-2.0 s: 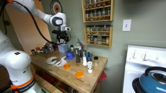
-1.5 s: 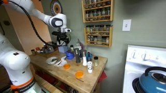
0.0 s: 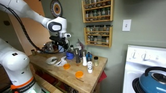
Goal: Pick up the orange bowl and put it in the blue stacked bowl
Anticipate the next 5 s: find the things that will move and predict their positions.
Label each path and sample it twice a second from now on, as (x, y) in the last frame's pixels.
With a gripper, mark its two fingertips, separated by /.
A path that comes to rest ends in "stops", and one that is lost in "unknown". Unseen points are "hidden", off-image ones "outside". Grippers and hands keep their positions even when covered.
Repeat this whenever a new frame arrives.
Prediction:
gripper: (64, 52)/(58, 49) (64, 52)/(58, 49) (64, 52)/(58, 49) (68, 57)/(61, 54) (72, 58)/(66, 56) (71, 61)/(65, 59) (71, 64)/(65, 62) (70, 65)/(65, 62) (69, 66)/(65, 65) (67, 67)/(67, 66) (68, 66)/(67, 65)

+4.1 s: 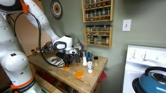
small orange bowl: (66, 66) (65, 65) (65, 65) (65, 66) (63, 65) (63, 63) (58, 56) (57, 51) (61, 48) (64, 46) (66, 47)
gripper: (68, 67)/(66, 65) (67, 67)/(67, 66) (69, 66)/(66, 65) (68, 67)/(64, 64) (66, 67)/(64, 66) (66, 65)/(66, 65) (62, 57)/(62, 57) (59, 54)/(59, 54) (65, 48)/(65, 48) (68, 47)/(68, 47) (70, 52)/(70, 52)

